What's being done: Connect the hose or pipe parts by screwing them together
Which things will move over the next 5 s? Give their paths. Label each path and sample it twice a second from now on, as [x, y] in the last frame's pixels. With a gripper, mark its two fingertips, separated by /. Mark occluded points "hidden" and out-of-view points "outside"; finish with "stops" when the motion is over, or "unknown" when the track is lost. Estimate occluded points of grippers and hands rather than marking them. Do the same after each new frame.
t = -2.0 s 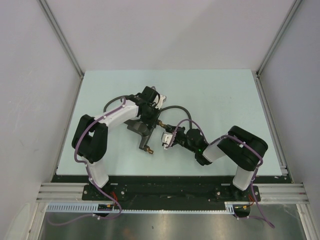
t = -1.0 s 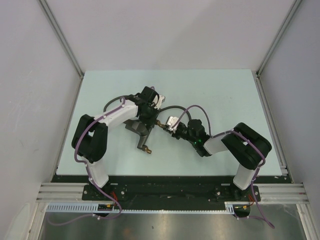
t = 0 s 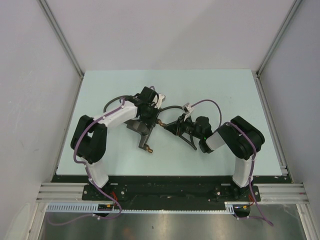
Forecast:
dark grey faucet with brass fittings: [145, 130] [143, 130] [144, 127] [144, 125] [145, 126] [148, 129] [145, 132] [142, 134] stops
robot's left gripper: [152, 124]/[155, 126] [151, 122]/[154, 123] [151, 118]/[154, 120] [151, 116]/[155, 117] [150, 115]/[153, 116] [153, 118]/[157, 120] [158, 126]/[161, 128] [149, 126]/[153, 127] [150, 127]/[154, 128] stops
robot's right gripper: [165, 126]/[166, 125] [164, 123]/[165, 122] [164, 118]/[165, 118] [166, 114]/[166, 115] [165, 113]/[165, 115] [168, 115]/[169, 117] [175, 115]/[180, 114] [168, 130]/[172, 120] [165, 134]/[165, 126] [163, 129]/[163, 127] [161, 130]/[162, 127]

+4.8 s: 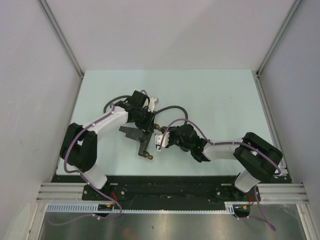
robot's right gripper: [162, 130]/[162, 128] [161, 127]/[163, 125] [160, 125]/[162, 123] [159, 124]/[160, 123] [159, 121]/[164, 117] [161, 133]/[163, 123] [163, 127]/[163, 123] [160, 128]/[160, 126] [158, 128]/[159, 126] [159, 124]/[160, 122] [159, 121]/[159, 121]

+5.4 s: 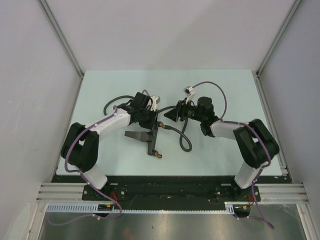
robot's left gripper: [153, 128]/[157, 129] [150, 128]/[154, 129] [151, 129]/[154, 130] [151, 128]/[154, 128] [151, 127]/[154, 127] [151, 127]/[155, 127] [149, 123]/[152, 123] [151, 122]/[154, 123] [153, 126]/[157, 127] [149, 128]/[153, 128] [148, 127]/[151, 127]
robot's right gripper: [164, 114]/[169, 112] [162, 134]/[164, 122] [167, 130]/[166, 124] [165, 125]/[165, 122] [162, 129]/[163, 126] [160, 129]/[161, 127] [157, 122]/[157, 122] [159, 122]/[160, 123] [164, 120]/[171, 114] [161, 124]/[172, 110] [161, 126]/[163, 116]

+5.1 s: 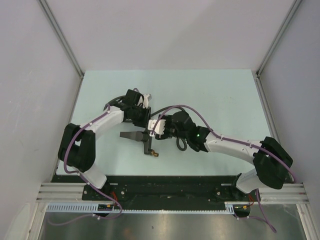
robot's right gripper: [160, 129]/[161, 118] [161, 132]/[161, 121] [162, 127]/[162, 124] [161, 128]/[162, 125] [161, 127]/[162, 125] [157, 130]/[158, 127] [159, 129]/[160, 126] [156, 123]/[157, 123] [155, 119]/[159, 119] [162, 129]/[167, 115] [165, 131]/[165, 120]

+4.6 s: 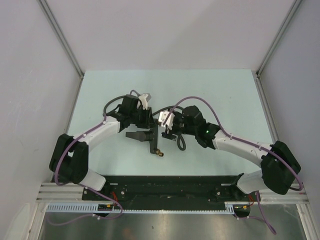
dark grey faucet with brass fittings: [146, 136] [147, 137] [145, 137] [148, 138] [144, 140] [145, 141] [142, 142] [142, 143] stops
robot's left gripper: [153, 126]/[156, 126] [154, 127]/[157, 127] [153, 128]/[156, 128] [155, 129]/[158, 129] [150, 130]/[154, 130] [149, 130]/[153, 130] [145, 129]/[148, 129] [146, 132]/[150, 131] [146, 133]/[150, 132] [147, 134]/[151, 133] [148, 135]/[152, 135]
robot's right gripper: [162, 132]/[166, 117] [165, 131]/[165, 121] [162, 127]/[162, 124] [164, 128]/[165, 126] [159, 126]/[161, 126] [159, 121]/[163, 123] [163, 122]/[169, 109] [162, 136]/[160, 124] [162, 131]/[161, 127] [161, 132]/[161, 130] [161, 136]/[161, 133]

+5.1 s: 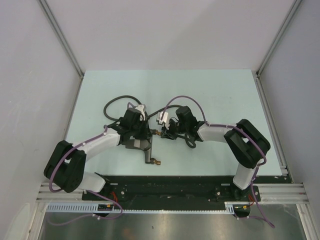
robot's right gripper: [160, 136]/[161, 133] [161, 138]/[161, 135] [161, 137]/[161, 134] [159, 137]/[159, 134] [158, 137]/[158, 135] [157, 137]/[158, 134] [157, 131]/[159, 128] [158, 131]/[163, 120] [162, 142]/[161, 129] [160, 135]/[160, 132] [159, 138]/[159, 135]

